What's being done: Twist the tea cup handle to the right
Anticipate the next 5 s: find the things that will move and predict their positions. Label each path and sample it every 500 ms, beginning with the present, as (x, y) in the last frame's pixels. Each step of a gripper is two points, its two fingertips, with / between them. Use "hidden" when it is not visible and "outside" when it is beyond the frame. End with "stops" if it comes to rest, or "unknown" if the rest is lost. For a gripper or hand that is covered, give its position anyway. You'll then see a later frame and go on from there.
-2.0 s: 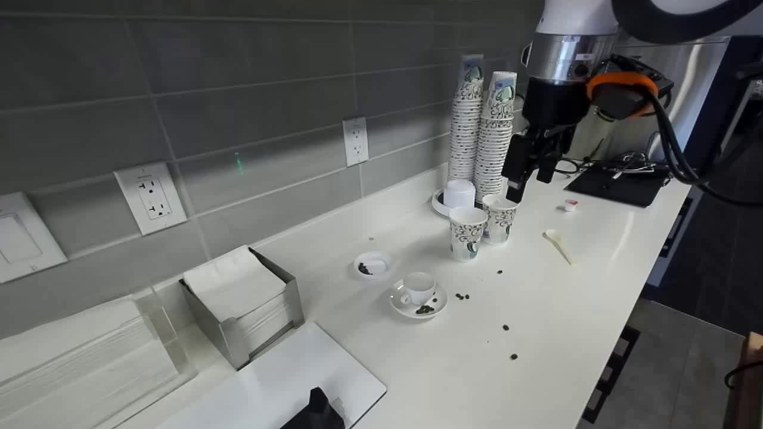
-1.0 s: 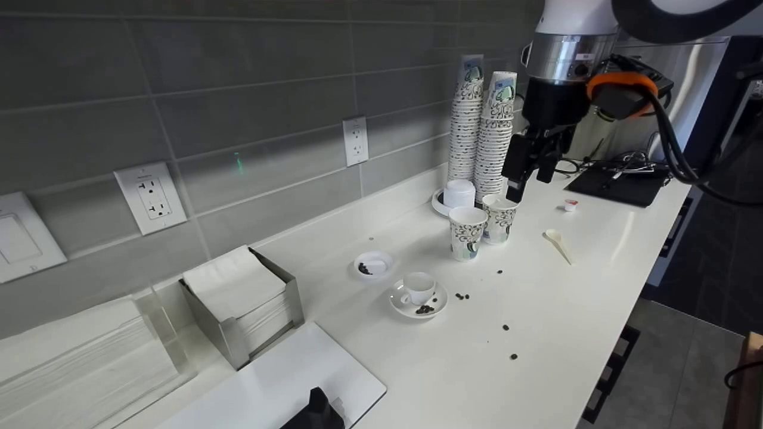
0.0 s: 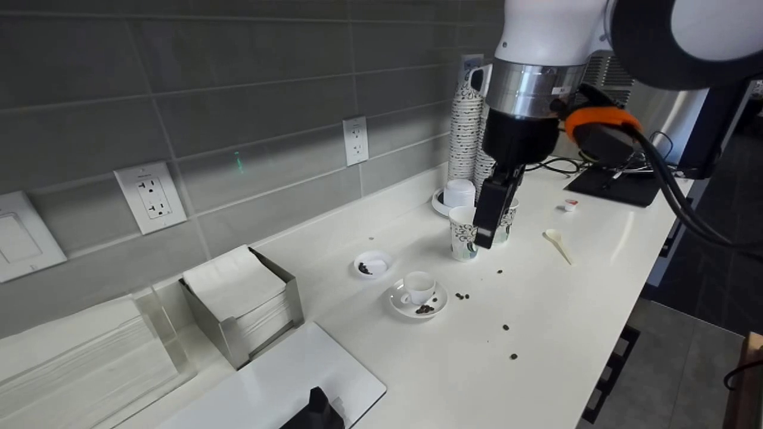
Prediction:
gripper: (498, 212)/(481, 244) (434, 222)/(433, 265) (386, 233)/(400, 268) (382, 253)/(397, 268) (385, 276)/(385, 276) (385, 280)/(385, 281) (391, 290)/(391, 290) (397, 296)/(397, 297) (403, 300)/(404, 300) (410, 301)/(411, 302) (415, 299)/(415, 299)

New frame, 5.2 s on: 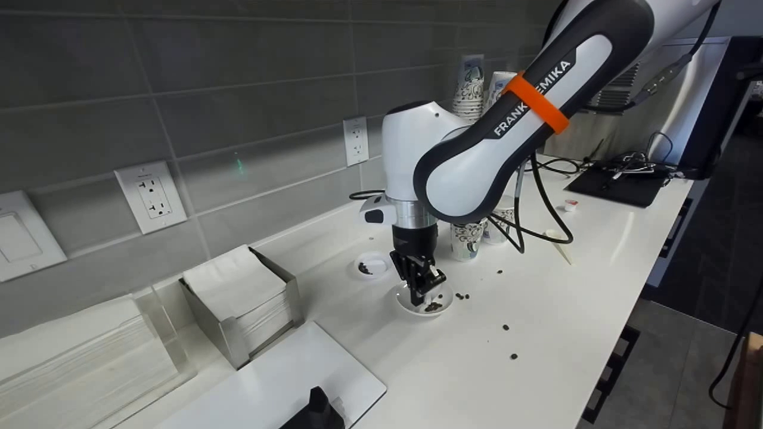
gripper: (418, 302)/(418, 302) (426, 309)/(426, 309) (435, 308)/(435, 308) (443, 304)/(443, 304) (444, 298)/(444, 298) (447, 295)/(447, 295) (446, 288)/(446, 288) (445, 282)/(445, 282) (449, 279)/(449, 280) (477, 228)/(480, 234) (501, 188)/(505, 198)

